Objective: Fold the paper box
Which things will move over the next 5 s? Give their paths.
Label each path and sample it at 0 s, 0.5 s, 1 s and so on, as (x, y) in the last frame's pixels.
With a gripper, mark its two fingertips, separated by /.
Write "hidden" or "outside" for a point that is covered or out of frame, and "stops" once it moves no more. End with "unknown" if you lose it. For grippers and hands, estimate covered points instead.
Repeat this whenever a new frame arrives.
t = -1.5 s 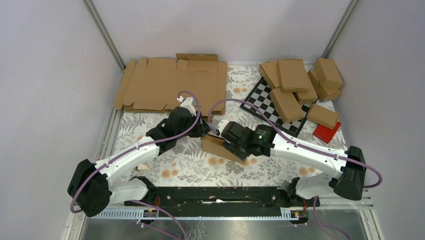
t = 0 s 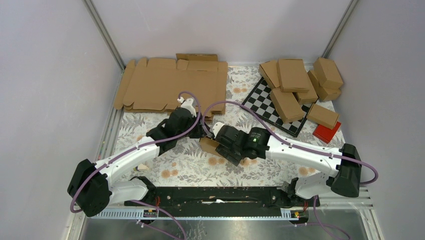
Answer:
robot's left gripper: (206, 129)/(210, 129) (191, 122)/(198, 122) (194, 129)/(202, 129) (202, 127)/(207, 129) (200, 127)/(206, 130) (204, 131)/(204, 131) (206, 131)/(206, 131) (207, 131)/(207, 131) (209, 129)/(209, 129) (211, 126)/(211, 126) (210, 126)/(213, 127)
robot's right gripper: (233, 157)/(241, 145) (238, 153)/(242, 146) (238, 153)/(242, 146) (238, 153)/(242, 147) (238, 153)/(242, 147) (238, 153)/(242, 147) (238, 153)/(243, 146) (233, 155)/(242, 141) (230, 148)/(238, 137) (234, 141)/(238, 136) (236, 139)/(239, 136)

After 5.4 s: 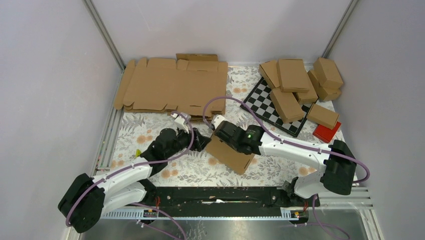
robot's left gripper: (201, 135)/(210, 138) (198, 152)/(206, 151) (208, 164)/(208, 164) (215, 149)/(215, 149) (213, 133)/(215, 133) (217, 132)/(231, 139) (222, 135)/(235, 143) (227, 139)/(239, 147) (227, 141)/(240, 148) (209, 138)/(224, 139) (198, 137)/(214, 137)
robot's right gripper: (238, 141)/(240, 139) (248, 139)/(256, 136) (259, 139)/(259, 139) (250, 152)/(250, 152) (238, 167)/(239, 167) (250, 144)/(265, 151) (250, 140)/(261, 152) (248, 142)/(254, 152) (248, 142)/(255, 150) (237, 131)/(249, 139) (242, 147)/(253, 153)

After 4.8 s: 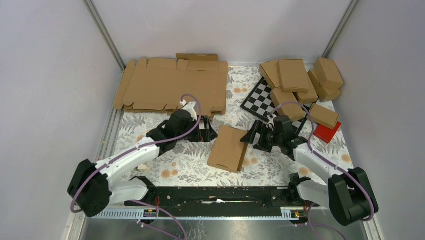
brown cardboard box: (228, 149) (228, 149) (228, 149) (228, 149) (229, 147) (231, 145) (238, 151) (238, 156) (237, 156) (234, 156) (228, 153)
robot's left gripper: (201, 135)/(216, 135) (196, 145)/(210, 144) (204, 145)/(212, 144) (206, 141)/(214, 140) (210, 138)/(218, 137) (221, 131)/(223, 132) (235, 135)/(235, 136) (229, 130)/(239, 139) (214, 153)/(227, 157) (210, 170)/(221, 170) (201, 152)/(211, 149)
robot's right gripper: (240, 140)/(253, 146) (242, 152)/(253, 160) (242, 152)/(251, 160) (244, 142)/(256, 149) (251, 135)/(259, 136) (253, 132)/(257, 133) (263, 138)/(269, 140) (263, 148)/(270, 152) (260, 143)/(273, 149) (247, 144)/(258, 147) (239, 150)/(250, 151)

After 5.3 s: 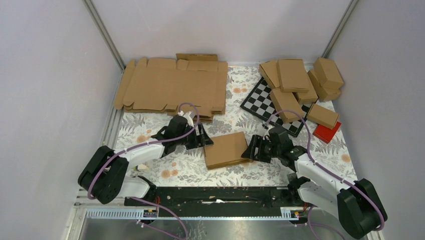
brown cardboard box: (227, 150) (228, 149) (228, 149) (228, 149) (230, 152) (232, 154) (239, 158) stops
robot's left gripper: (203, 145)/(213, 142) (199, 143)/(212, 141) (201, 168)/(216, 173) (202, 167)/(216, 176) (202, 166)/(215, 176) (208, 167)/(215, 173) (211, 167)/(215, 170) (210, 153)/(215, 155) (213, 145)/(220, 146) (219, 154)/(224, 153) (225, 152)/(227, 152)
robot's right gripper: (242, 156)/(252, 158) (242, 145)/(256, 146) (231, 133)/(245, 132) (211, 136)/(224, 132) (210, 140)/(221, 136) (210, 141)/(221, 137) (211, 142)/(222, 138) (223, 136)/(236, 133) (240, 136)/(256, 136) (249, 148)/(257, 149) (251, 150)/(254, 151)

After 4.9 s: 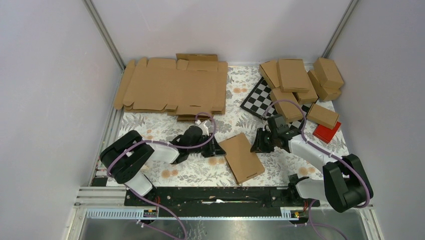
brown cardboard box: (242, 158) (242, 156) (242, 151) (244, 152) (244, 152) (243, 152) (242, 152) (241, 149) (239, 138) (240, 134) (240, 133)
robot's left gripper: (224, 153)/(226, 153) (226, 149)/(228, 148) (239, 137)/(240, 137) (242, 138)/(246, 138) (243, 157)/(255, 171) (234, 158)/(245, 175) (228, 169)/(241, 184) (222, 165)/(235, 179) (218, 157)/(231, 172) (224, 143)/(238, 158) (226, 141)/(230, 146)
robot's right gripper: (251, 150)/(253, 151) (252, 152)/(254, 152) (248, 153)/(250, 153) (248, 153)/(251, 153) (247, 153)/(255, 155) (248, 145)/(259, 147) (243, 146)/(255, 149) (242, 154)/(251, 153) (243, 139)/(248, 140) (241, 132)/(247, 136) (247, 125)/(266, 133)

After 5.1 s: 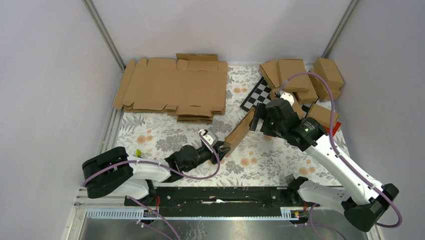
brown cardboard box: (239, 132) (242, 138) (256, 152) (259, 152) (255, 150) (253, 146) (249, 143) (241, 135) (234, 135) (226, 135) (224, 135)
robot's left gripper: (226, 143)/(230, 147) (225, 147)/(229, 151) (224, 144)/(235, 159) (235, 148)/(242, 166) (232, 152)/(235, 162) (230, 157)/(231, 159) (229, 157)/(231, 161) (227, 154)/(230, 157) (215, 145)/(223, 154) (217, 139)/(228, 155) (222, 144)/(233, 160)
robot's right gripper: (251, 124)/(270, 129) (248, 115)/(263, 110) (249, 115)/(266, 113) (264, 133)/(281, 139) (258, 131)/(271, 135) (258, 122)/(272, 128) (255, 111)/(265, 121) (245, 96)/(253, 109) (240, 97)/(247, 111) (233, 99)/(240, 113) (232, 99)/(239, 113)

